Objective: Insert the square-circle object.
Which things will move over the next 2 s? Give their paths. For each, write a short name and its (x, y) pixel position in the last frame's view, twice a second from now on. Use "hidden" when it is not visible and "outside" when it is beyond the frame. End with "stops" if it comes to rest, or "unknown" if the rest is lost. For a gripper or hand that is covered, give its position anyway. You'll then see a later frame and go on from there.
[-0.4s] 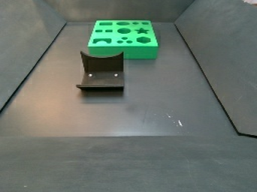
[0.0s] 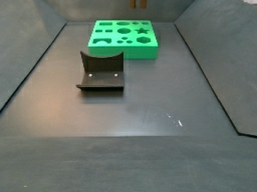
brown square-circle peg: (138, 2) (139, 7) (140, 8) (141, 9) (142, 10)

